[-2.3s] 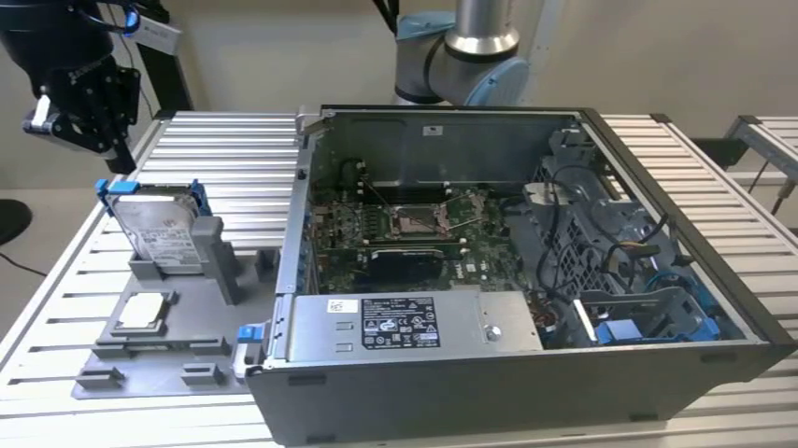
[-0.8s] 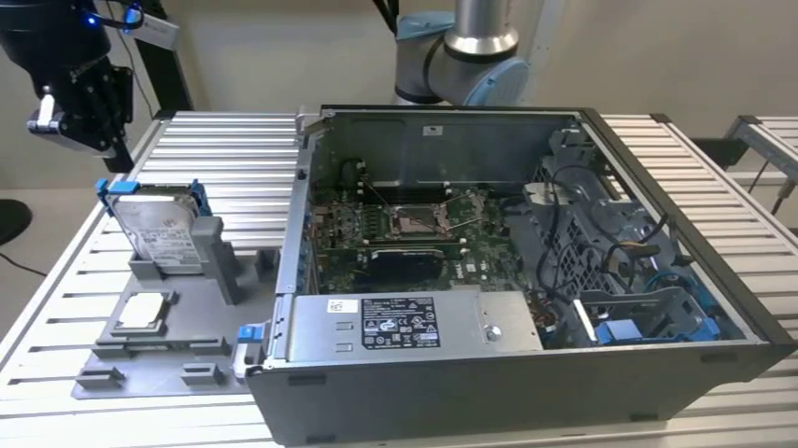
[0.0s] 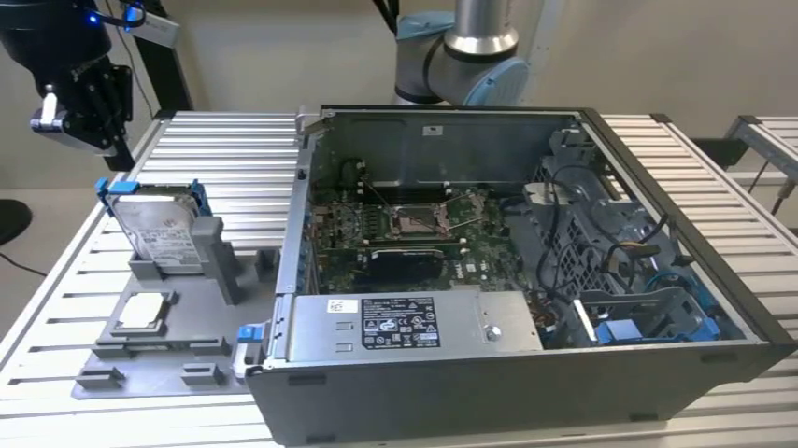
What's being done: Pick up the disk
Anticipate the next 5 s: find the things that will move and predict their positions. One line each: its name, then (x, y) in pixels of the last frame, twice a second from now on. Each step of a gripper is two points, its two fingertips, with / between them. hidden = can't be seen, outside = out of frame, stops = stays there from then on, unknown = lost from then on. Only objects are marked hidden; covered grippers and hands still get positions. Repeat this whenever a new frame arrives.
black robot gripper: (121, 171)/(125, 167) (118, 174)/(127, 162) (113, 180)/(130, 156) (108, 183)/(132, 150) (110, 190)/(136, 153) (113, 198)/(139, 160) (116, 204)/(142, 166) (118, 209)/(143, 172) (122, 215)/(145, 178) (125, 220)/(147, 184) (129, 226)/(149, 190)

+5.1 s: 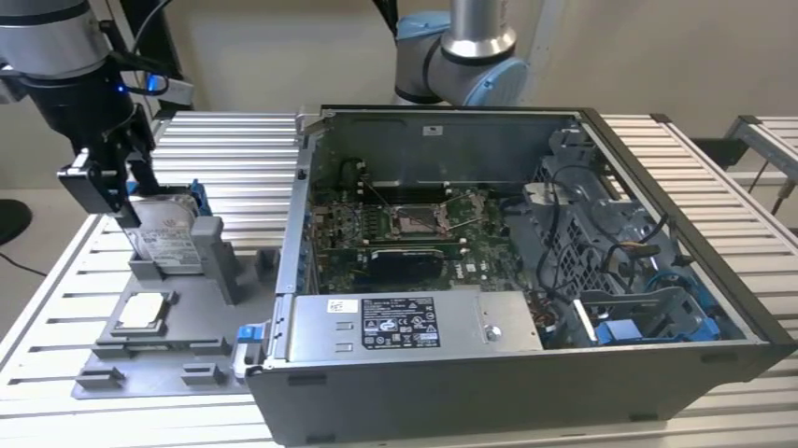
black robot gripper: (130, 228)/(150, 192) (133, 233)/(151, 197) (135, 237)/(153, 202) (138, 242)/(155, 207) (141, 246)/(156, 212) (141, 248)/(157, 213) (142, 248)/(157, 213) (143, 247)/(157, 215) (146, 241)/(154, 223) stops

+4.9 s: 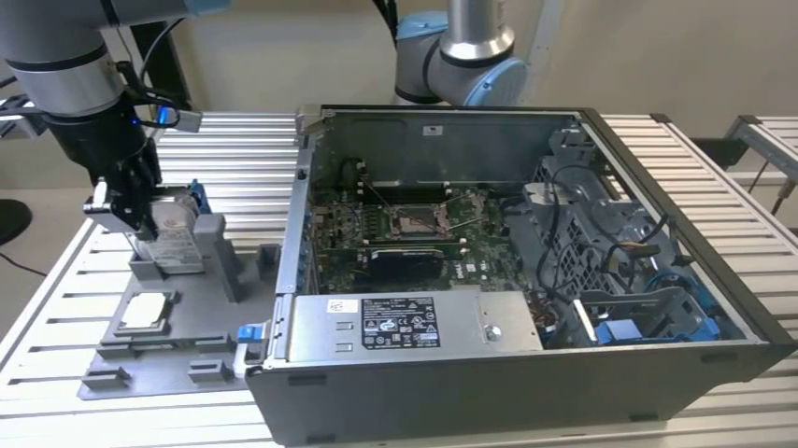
hard disk in blue caddy: (161, 230) (161, 230) (161, 230) (160, 231) (160, 231) (159, 229) (156, 222) (152, 210) (147, 199) (143, 185) (138, 170)
black robot gripper: (148, 240)/(153, 227) (148, 240)/(153, 227) (148, 240)/(153, 227) (148, 241)/(153, 228) (147, 243)/(152, 229) (145, 239)/(150, 225) (141, 231)/(146, 218) (134, 219)/(140, 205) (126, 207)/(133, 193) (119, 193)/(126, 179) (110, 176)/(118, 163)

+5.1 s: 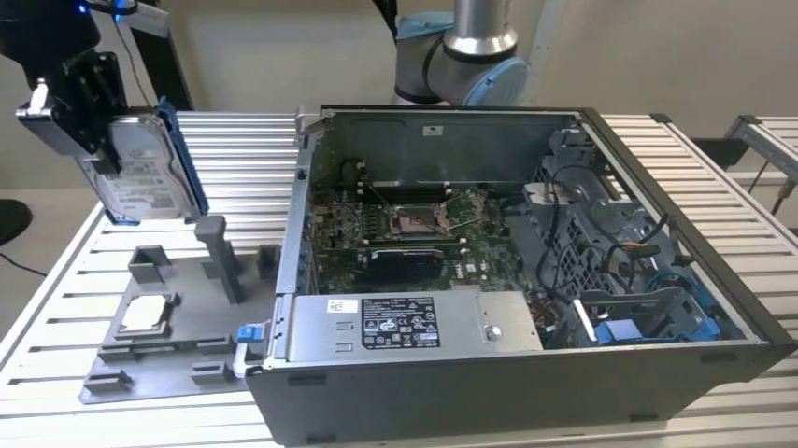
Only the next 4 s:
hard disk in blue caddy: (137, 167) (129, 149) (121, 130) (112, 109) (103, 91) (97, 81) (110, 78) (127, 78) (145, 78)
black robot gripper: (108, 173)/(116, 159) (97, 155)/(106, 141) (87, 136)/(96, 122) (76, 115)/(85, 101) (66, 97)/(75, 84) (60, 86)/(69, 72) (75, 83)/(83, 70) (95, 83)/(103, 70) (115, 83)/(122, 70)

